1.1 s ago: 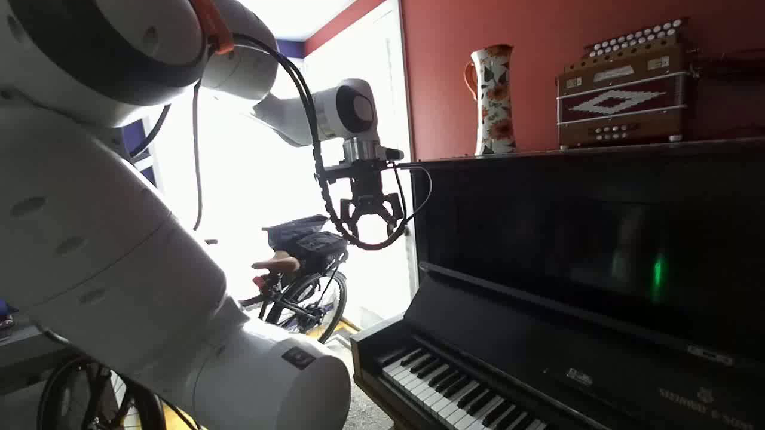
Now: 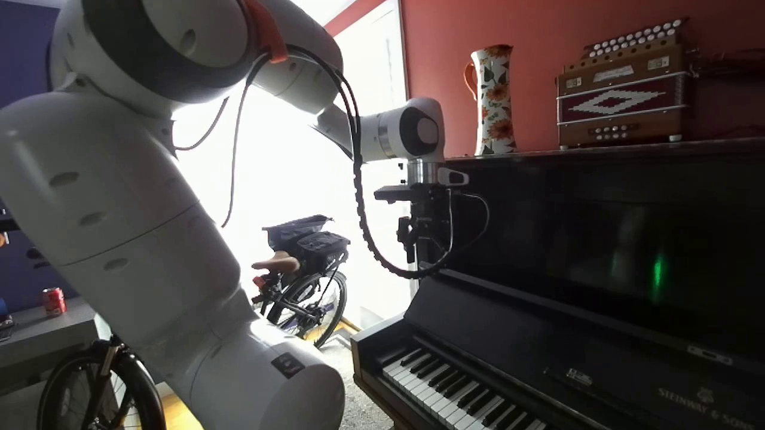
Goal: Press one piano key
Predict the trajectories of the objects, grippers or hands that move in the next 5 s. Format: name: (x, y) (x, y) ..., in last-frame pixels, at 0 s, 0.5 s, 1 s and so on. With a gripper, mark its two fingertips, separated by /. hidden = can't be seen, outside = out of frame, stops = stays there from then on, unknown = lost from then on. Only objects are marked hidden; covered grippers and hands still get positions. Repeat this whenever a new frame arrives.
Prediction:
gripper: (446, 268)/(414, 264) (468, 314)/(436, 303) (474, 328)/(442, 316) (478, 338)/(444, 325) (483, 384)/(455, 372) (476, 409)/(471, 407) (476, 414)/(475, 413) (475, 425)/(474, 425) outside outside outside

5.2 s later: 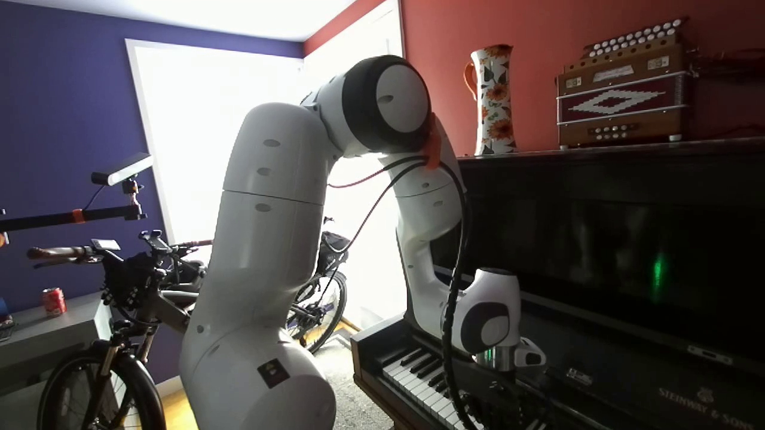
gripper: outside outside outside outside outside outside (518, 423)/(489, 410) (525, 401)/(483, 385) (525, 364)/(483, 352) (519, 337)/(477, 328) (517, 332)/(475, 324)

